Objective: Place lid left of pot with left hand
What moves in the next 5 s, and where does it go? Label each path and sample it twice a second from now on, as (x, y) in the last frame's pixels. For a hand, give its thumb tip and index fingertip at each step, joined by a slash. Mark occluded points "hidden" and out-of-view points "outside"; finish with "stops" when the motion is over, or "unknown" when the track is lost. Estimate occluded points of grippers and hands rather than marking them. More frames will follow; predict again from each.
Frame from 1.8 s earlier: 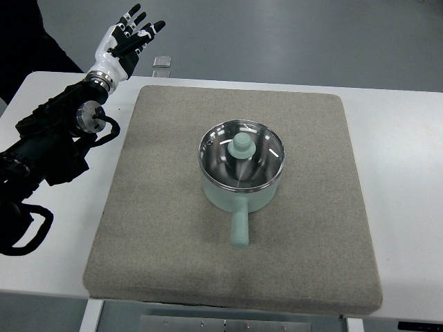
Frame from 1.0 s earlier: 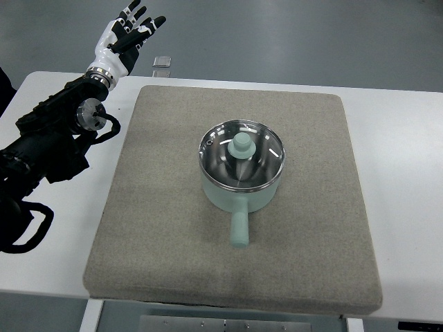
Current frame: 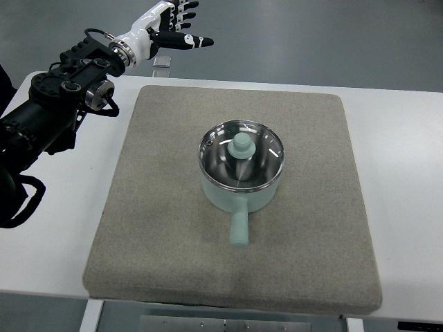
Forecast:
white and black robot hand: (213, 42)/(196, 0) (220, 79)/(235, 25) (222, 106)/(265, 55) (218, 126)/(278, 89) (212, 142)/(278, 118) (209, 150)/(276, 133) (205, 153)/(271, 138) (207, 152)/(273, 138) (210, 151)/(264, 142) (218, 151)/(255, 147) (224, 148)/(252, 147)

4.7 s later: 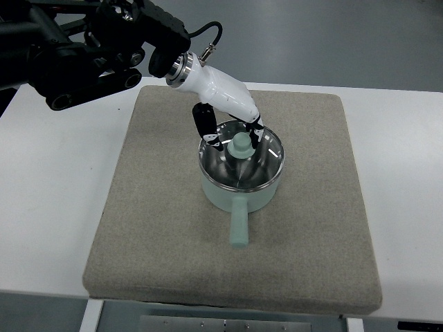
white and black robot hand: (221, 150)/(254, 147) (225, 147)/(251, 146) (228, 144)/(249, 145) (230, 144)/(249, 145) (227, 146)/(250, 146) (220, 150)/(249, 148) (217, 151)/(250, 148) (221, 146)/(269, 138) (223, 147)/(271, 137) (219, 150)/(267, 142) (222, 149)/(261, 143)

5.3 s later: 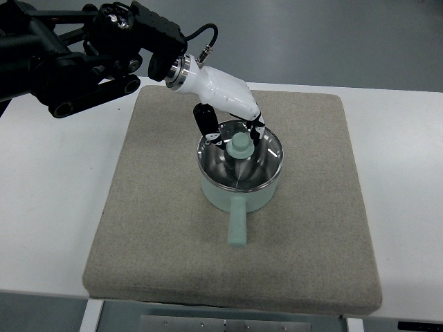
glass lid with mint knob: (240, 155) (239, 154) (238, 152) (244, 148) (225, 114) (204, 121) (182, 127) (165, 133) (168, 138) (176, 136) (182, 135)
white and black robot hand: (225, 148)/(255, 145) (227, 145)/(252, 143) (229, 142)/(248, 141) (234, 137)/(254, 135) (215, 105)/(235, 101) (194, 113)/(212, 107) (173, 121)/(189, 113) (156, 127)/(171, 119) (159, 133)/(174, 124) (167, 131)/(182, 123) (163, 140)/(201, 100)

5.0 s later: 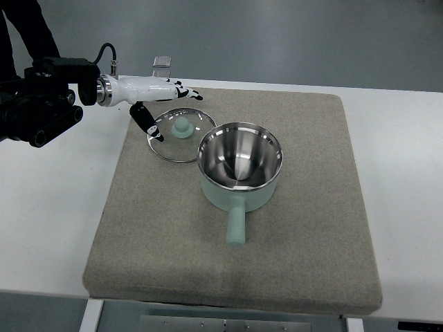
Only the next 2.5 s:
white and black robot hand: (163, 140)/(202, 99) (167, 55)/(156, 0) outside (59, 1)/(28, 0) (79, 6)/(54, 12) (93, 4)/(77, 12)

